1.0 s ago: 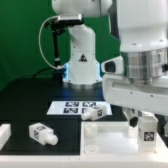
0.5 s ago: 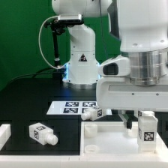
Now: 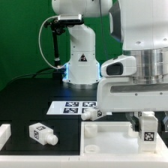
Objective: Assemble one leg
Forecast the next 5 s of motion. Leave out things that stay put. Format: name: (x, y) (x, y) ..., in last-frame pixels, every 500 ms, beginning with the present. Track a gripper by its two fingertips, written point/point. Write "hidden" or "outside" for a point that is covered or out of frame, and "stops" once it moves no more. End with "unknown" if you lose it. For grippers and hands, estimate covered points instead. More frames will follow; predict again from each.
gripper: (137, 131)/(163, 130) (142, 130)/(156, 133) (146, 129)/(152, 134) (135, 128)/(163, 134) (131, 132)/(164, 131) (139, 132)/(159, 131) (141, 130)/(155, 133) (144, 129)/(150, 135) (131, 130)/(160, 135) (131, 131)/(164, 130) (140, 132)/(155, 130)

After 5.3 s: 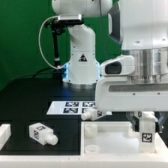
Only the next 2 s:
gripper: (140, 131)/(155, 131) (142, 129)/(152, 133) (144, 128)/(150, 133) (148, 129)/(146, 134) (151, 115)/(150, 124)

